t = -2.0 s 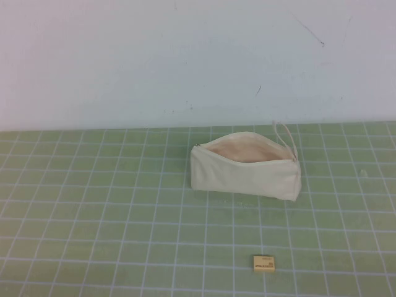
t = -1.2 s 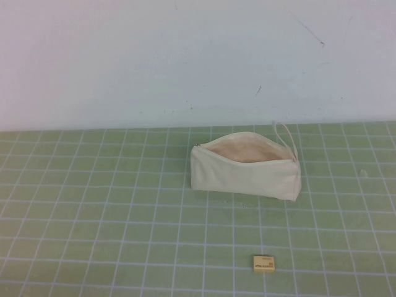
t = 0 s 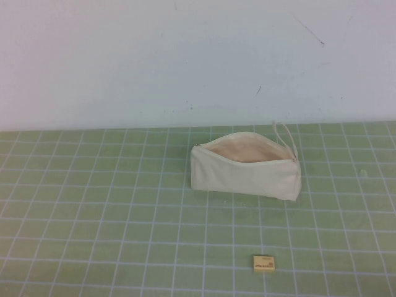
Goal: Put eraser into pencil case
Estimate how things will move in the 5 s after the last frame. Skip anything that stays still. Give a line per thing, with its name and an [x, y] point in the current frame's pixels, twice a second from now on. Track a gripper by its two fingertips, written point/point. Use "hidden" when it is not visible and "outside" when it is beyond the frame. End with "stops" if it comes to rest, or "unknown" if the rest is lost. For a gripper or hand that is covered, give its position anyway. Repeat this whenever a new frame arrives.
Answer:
robot's right gripper: outside outside outside [347, 232]/[347, 232] [286, 266]/[283, 241] [268, 273]/[267, 242] [262, 274]/[263, 250] [260, 244]/[262, 232] [254, 140]/[260, 129] [244, 147]/[258, 129] [287, 100]/[287, 100]

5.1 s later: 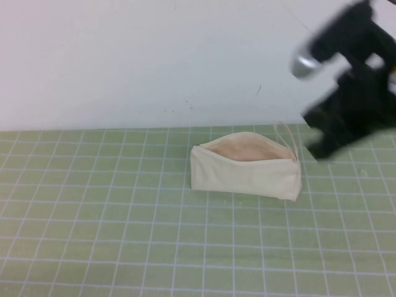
robot's right gripper: [307, 115]/[307, 115] outside outside outside outside outside stops

